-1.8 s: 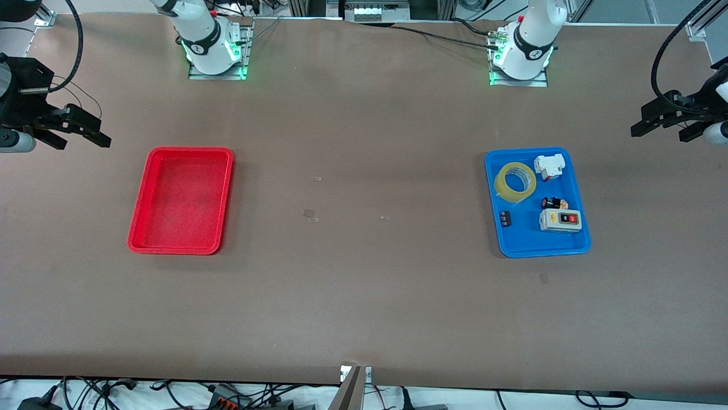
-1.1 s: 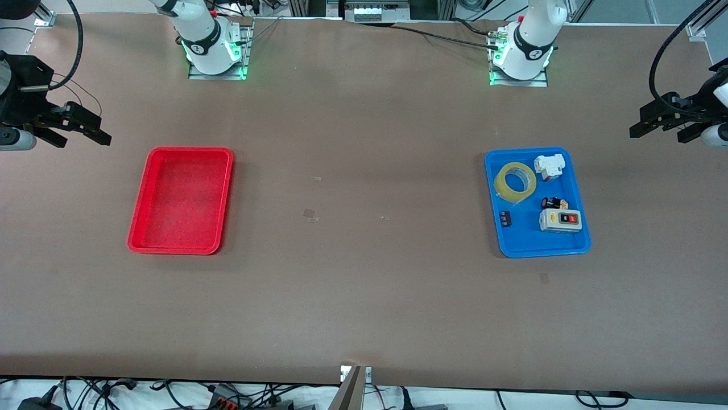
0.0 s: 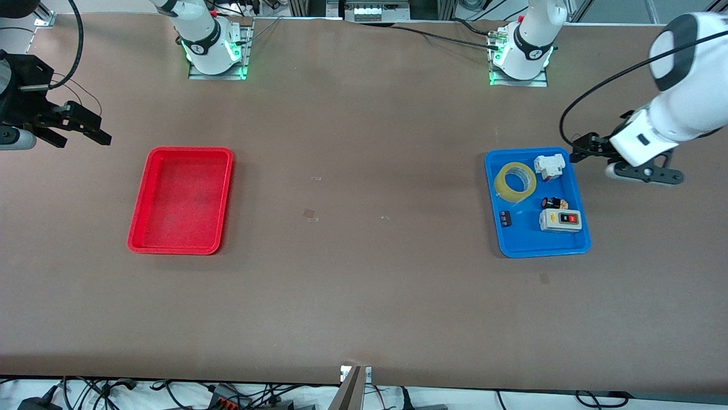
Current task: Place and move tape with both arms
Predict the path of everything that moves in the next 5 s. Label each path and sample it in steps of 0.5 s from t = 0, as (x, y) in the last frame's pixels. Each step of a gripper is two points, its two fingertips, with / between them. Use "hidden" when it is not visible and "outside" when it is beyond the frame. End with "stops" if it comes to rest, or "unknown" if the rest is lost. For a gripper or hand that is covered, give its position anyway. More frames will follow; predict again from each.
yellow tape roll: (515, 182) (515, 182) (516, 182) (517, 181) (516, 180) (434, 182) (351, 180) (339, 180) stops
robot's left gripper: (577, 159)/(615, 165) (542, 168)/(574, 174) (525, 177)/(555, 183) (525, 179)/(536, 180) (532, 182)/(540, 183) (446, 182)/(454, 181) (352, 172)/(359, 169) (357, 190)/(383, 177) (448, 197)/(480, 181) (548, 165)/(585, 160) (617, 123)/(660, 126)
robot's right gripper: (57, 139)/(102, 138) (58, 139)/(102, 138) (58, 139)/(102, 139) (58, 139)/(102, 139) (58, 139)/(102, 138) (58, 139)/(102, 139) (56, 139)/(100, 139) (59, 142)/(104, 141) (124, 171)/(163, 166) (268, 193)/(302, 187) (302, 193)/(333, 189)

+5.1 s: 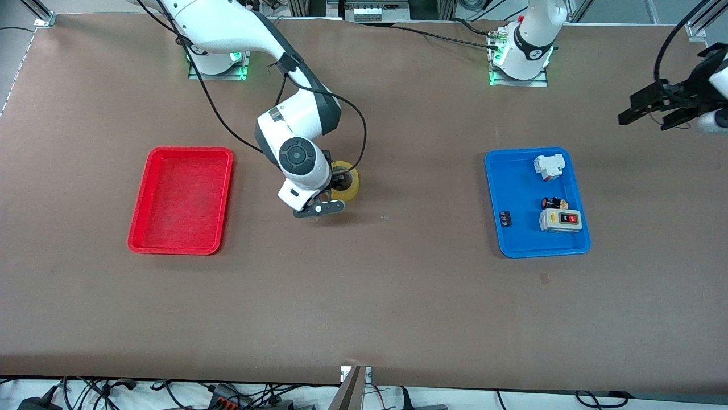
yellow tape roll: (340, 181) (340, 181) (340, 181) (331, 185) (238, 198) (194, 198) (185, 195) stops
robot's left gripper: (628, 119)/(673, 122) (656, 151)/(711, 153) (638, 125)/(688, 128) (644, 125)/(692, 128) (643, 128)/(694, 131) (638, 133)/(689, 137) stops
robot's right gripper: (307, 190)/(337, 186) (310, 183)/(339, 179) (310, 182)/(338, 178) (315, 183)/(322, 183) (217, 197)/(225, 197) (166, 193)/(173, 193) (159, 192)/(166, 192) (131, 191)/(160, 191) (57, 177)/(99, 177) (45, 187)/(91, 186) (40, 190)/(88, 190)

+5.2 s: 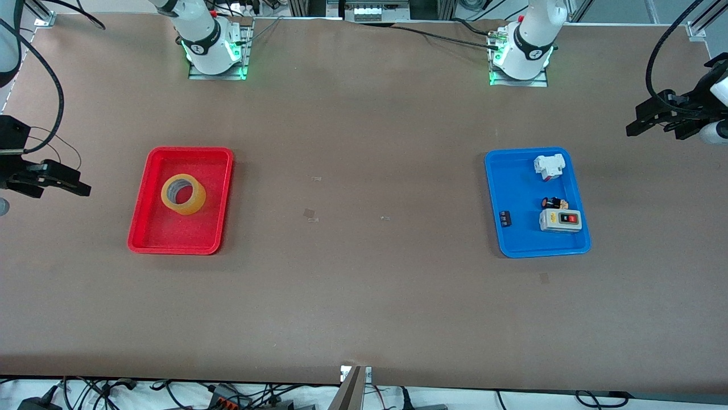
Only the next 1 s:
robot's right gripper: (33, 189)/(81, 189) (33, 186)/(80, 186) (54, 158)/(98, 158)

